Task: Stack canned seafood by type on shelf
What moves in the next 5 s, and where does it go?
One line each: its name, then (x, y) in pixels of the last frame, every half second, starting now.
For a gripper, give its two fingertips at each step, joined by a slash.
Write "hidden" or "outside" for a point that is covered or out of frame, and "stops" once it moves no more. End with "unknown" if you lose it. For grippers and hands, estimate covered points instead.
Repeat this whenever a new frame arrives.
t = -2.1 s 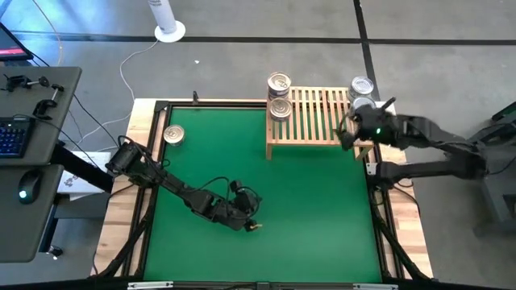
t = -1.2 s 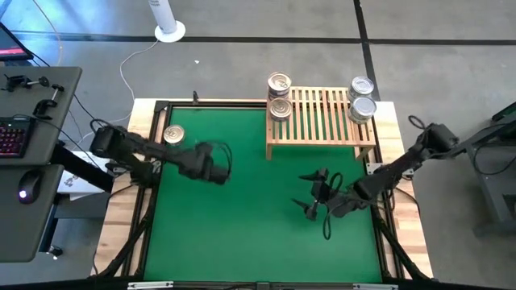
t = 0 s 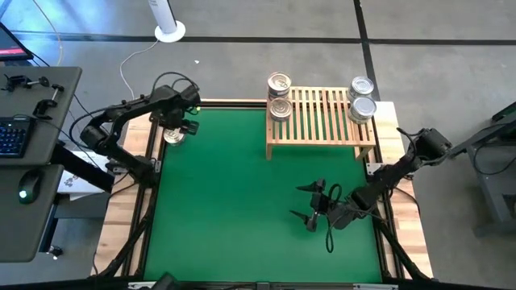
short silver can: (174, 135) (174, 135) (178, 140) (225, 170) (248, 184) (248, 184) (248, 184) (251, 188) (255, 194) (260, 200) (276, 153)
robot's left gripper: (172, 128)/(181, 132) (177, 130)/(177, 130) (181, 143)/(181, 143) (228, 175)/(228, 175) (254, 201)/(254, 201) (229, 189)/(229, 189) (236, 177)/(236, 177) (242, 179)/(242, 179) (250, 186)/(250, 186) (237, 185)/(237, 185) (235, 184)/(235, 184)
robot's right gripper: (289, 210)/(295, 188) (290, 210)/(296, 189) (289, 210)/(295, 189) (289, 208)/(296, 186) (286, 205)/(293, 184) (267, 205)/(270, 185) (253, 194)/(257, 175) (247, 196)/(250, 177) (250, 204)/(252, 186) (257, 213)/(259, 193) (269, 180)/(274, 158)

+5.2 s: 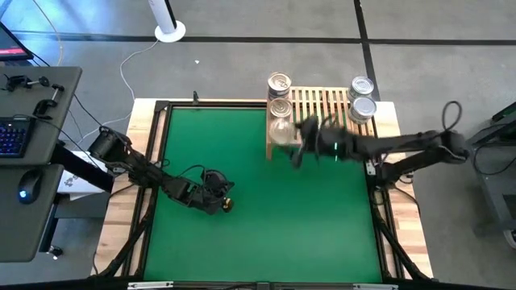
short silver can: (282, 133) (282, 113) (281, 104) stops
robot's right gripper: (276, 146)/(285, 127) (280, 112)/(292, 99) (274, 111)/(286, 98) (275, 113)/(288, 100) (275, 114)/(288, 100) (275, 116)/(287, 101) (276, 117)/(288, 102) (279, 115)/(292, 100) (288, 123)/(299, 106) (288, 129)/(293, 122) (288, 118)/(288, 118)

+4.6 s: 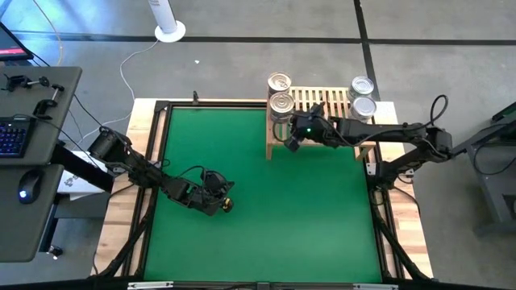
robot's left gripper: (234, 184)/(234, 184) (234, 184)/(234, 184) (234, 184)/(234, 184) (235, 184)/(235, 184) (238, 184)/(238, 184) (247, 177)/(247, 177) (217, 158)/(217, 158) (205, 155)/(205, 155) (205, 155)/(205, 155) (206, 157)/(206, 157) (207, 161)/(207, 161)
robot's right gripper: (288, 125)/(291, 121) (288, 117)/(289, 117) (293, 115)/(293, 114) (314, 126)/(314, 126) (323, 163)/(324, 163) (338, 166)/(338, 165) (342, 167)/(342, 166) (335, 174)/(335, 173) (332, 167)/(331, 167) (325, 167)/(325, 167) (324, 168)/(324, 168)

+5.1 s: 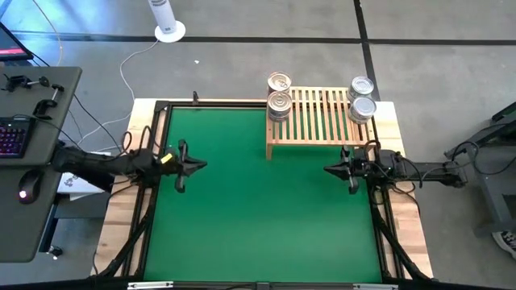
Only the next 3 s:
robot's left gripper: (207, 162)/(207, 162) (201, 157)/(201, 157) (200, 171)/(200, 171) stops

